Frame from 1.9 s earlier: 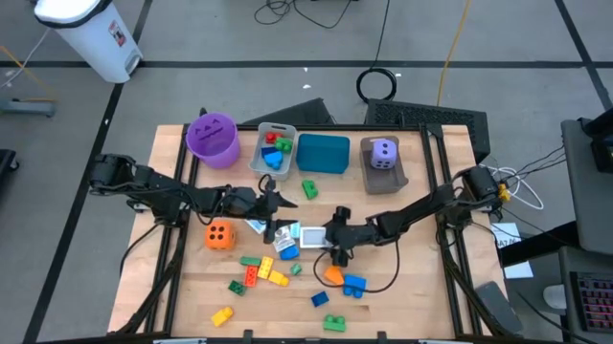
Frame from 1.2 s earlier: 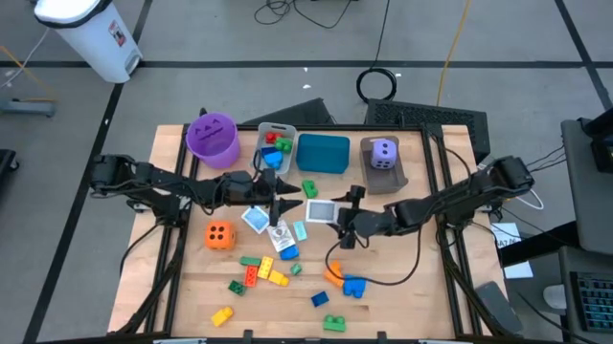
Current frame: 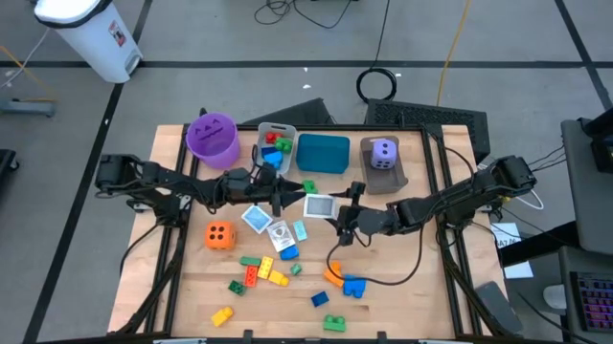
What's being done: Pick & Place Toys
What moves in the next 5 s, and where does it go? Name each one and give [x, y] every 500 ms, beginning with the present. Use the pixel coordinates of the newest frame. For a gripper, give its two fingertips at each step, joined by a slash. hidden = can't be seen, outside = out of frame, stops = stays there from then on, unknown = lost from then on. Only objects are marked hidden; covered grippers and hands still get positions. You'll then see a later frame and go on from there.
white-bordered card box: [319, 206] [319, 203] [316, 196] [314, 193] [316, 188] [319, 183] [314, 153] [311, 139] [312, 140] stops
robot's left gripper: [304, 186]/[306, 193] [310, 183]/[312, 191] [310, 184]/[313, 192] [311, 185]/[312, 190] [311, 184]/[312, 188] [315, 178]/[315, 182] [307, 144]/[309, 148] [309, 131]/[312, 134] [310, 138]/[313, 140] [307, 139]/[310, 141] [304, 136]/[312, 142]
robot's right gripper: [324, 216]/[329, 195] [323, 212]/[329, 192] [321, 206]/[327, 186] [319, 203]/[326, 182] [320, 202]/[327, 180] [335, 199]/[342, 176] [339, 221]/[345, 200] [340, 230]/[341, 210] stops

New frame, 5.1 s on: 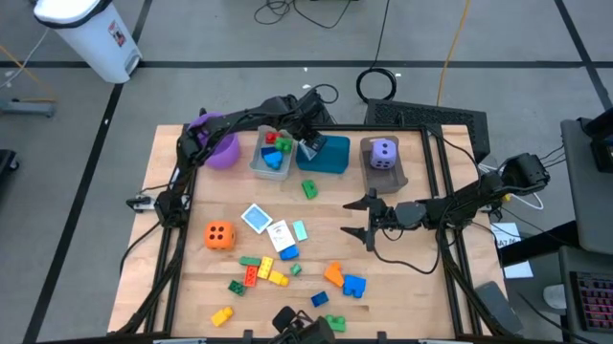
robot's left gripper: [304, 136]/[313, 142] [303, 108]/[311, 116] [316, 120]/[320, 131] [337, 196]/[334, 208] [304, 197]/[302, 212] [258, 210]/[261, 223] [255, 218]/[257, 231] [260, 246]/[260, 259] [250, 255]/[249, 268] [245, 249]/[245, 262] [247, 251]/[247, 259]
robot's right gripper: [340, 228]/[342, 207] [340, 228]/[342, 207] [340, 228]/[342, 208] [340, 228]/[342, 206] [338, 216]/[341, 194] [338, 219]/[340, 197] [339, 226]/[341, 205] [342, 237]/[342, 216] stops

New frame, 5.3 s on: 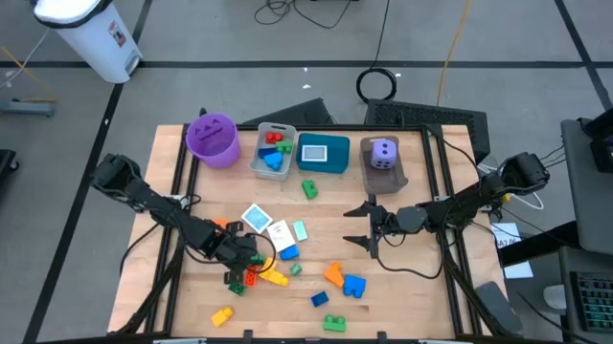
long green brick: [255, 259] [256, 249] [279, 220] [303, 190] [298, 155] [280, 141] [279, 148] [279, 149] stops
robot's left gripper: [247, 254]/[247, 259] [249, 241]/[248, 247] [290, 222]/[290, 227] [308, 196]/[308, 202] [288, 148]/[291, 152] [265, 137]/[268, 141] [267, 150]/[269, 154] [268, 151]/[271, 157] [267, 144]/[273, 154] [274, 136]/[279, 147] [299, 161]/[301, 173]

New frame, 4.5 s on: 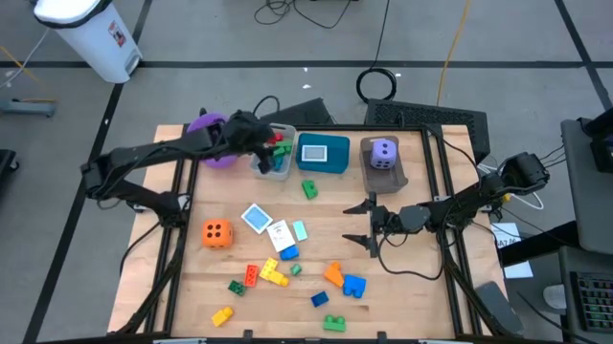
large blue toy block: [354, 286] [354, 286] [354, 286] [354, 286] [354, 286] [354, 286] [354, 286] [358, 283] [359, 280] [352, 263] [343, 237]
robot's left gripper: [274, 136]/[279, 147] [299, 161]/[301, 173] [303, 206]/[302, 220] [303, 224]/[301, 238] [302, 227]/[299, 242] [300, 230]/[297, 244] [298, 237]/[295, 251] [300, 244]/[298, 258] [304, 245]/[301, 259] [310, 240]/[308, 254] [323, 205]/[325, 214]
robot's right gripper: [342, 235]/[342, 213] [340, 229]/[341, 206] [338, 222]/[339, 200] [330, 235]/[329, 211] [336, 262]/[336, 238] [332, 301]/[329, 276] [344, 297]/[345, 274] [351, 289]/[354, 267] [353, 282]/[356, 265] [346, 274]/[347, 256] [334, 243]/[336, 225]

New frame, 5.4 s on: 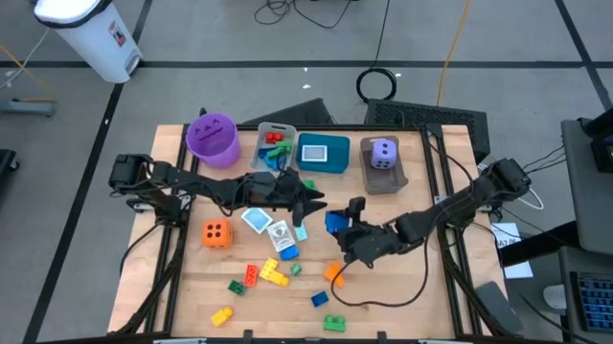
large blue toy block: [336, 222] [329, 210] [329, 206] [326, 203] [327, 196] [327, 193] [299, 165] [277, 145] [272, 156] [270, 161] [269, 163]
robot's left gripper: [325, 195]/[327, 204] [324, 188]/[327, 197] [325, 191]/[328, 200] [324, 192]/[327, 201] [324, 192]/[327, 199] [323, 189]/[325, 197] [306, 169]/[309, 177] [269, 138]/[274, 144] [267, 151]/[271, 158] [268, 161]/[270, 168] [271, 156]/[276, 168]
robot's right gripper: [329, 228]/[330, 211] [321, 216]/[324, 198] [320, 212]/[323, 195] [316, 209]/[319, 193] [317, 205]/[321, 188] [317, 208]/[322, 190] [333, 200]/[340, 182] [349, 204]/[359, 186] [348, 212]/[357, 195] stops

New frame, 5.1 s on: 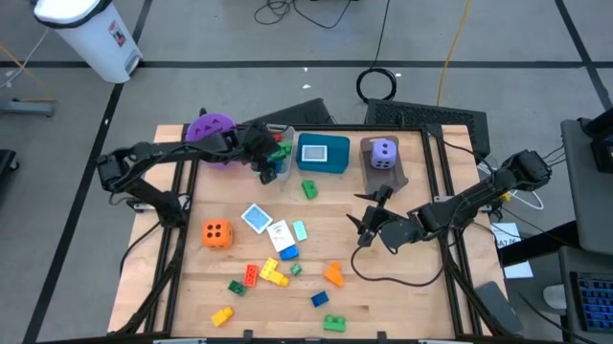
green toy block: [309, 189] [309, 189] [309, 189] [309, 189] [309, 189] [309, 189] [309, 189] [309, 188] [305, 202] [300, 216] [295, 230]
robot's left gripper: [273, 152]/[278, 165] [297, 151]/[299, 166] [303, 195]/[302, 211] [297, 230]/[293, 248] [295, 231]/[293, 249] [291, 230]/[290, 249] [281, 220]/[283, 239] [281, 220]/[283, 239] [281, 219]/[283, 238] [288, 206]/[290, 224] [296, 203]/[296, 221]
robot's right gripper: [346, 214]/[354, 196] [348, 220]/[354, 202] [347, 232]/[350, 213] [343, 244]/[345, 225] [316, 246]/[321, 228] [299, 200]/[310, 188] [302, 195]/[313, 184] [306, 192]/[314, 183] [306, 198]/[311, 191] [300, 221]/[303, 212] [305, 221]/[305, 221]

